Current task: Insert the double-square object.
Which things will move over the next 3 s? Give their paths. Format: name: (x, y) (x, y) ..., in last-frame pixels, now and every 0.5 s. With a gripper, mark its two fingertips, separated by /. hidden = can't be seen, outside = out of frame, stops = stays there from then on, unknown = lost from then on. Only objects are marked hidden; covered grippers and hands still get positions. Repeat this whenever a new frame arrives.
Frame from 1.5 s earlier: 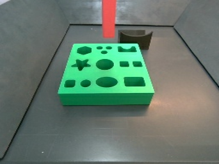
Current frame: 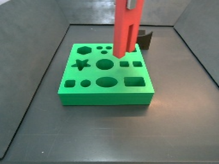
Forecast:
red double-square peg: (128, 21) (137, 21) (141, 28) (139, 37) (134, 45) (130, 52) (129, 55)
green shape-hole board: (106, 74) (106, 74) (106, 74) (106, 74) (104, 74) (101, 75) (101, 75)
robot gripper: (131, 9)/(118, 5) (137, 13)/(129, 8) (137, 21)/(134, 16) (134, 30)/(132, 24) (128, 37)/(128, 31) (125, 45)/(125, 39) (125, 49)/(124, 43)

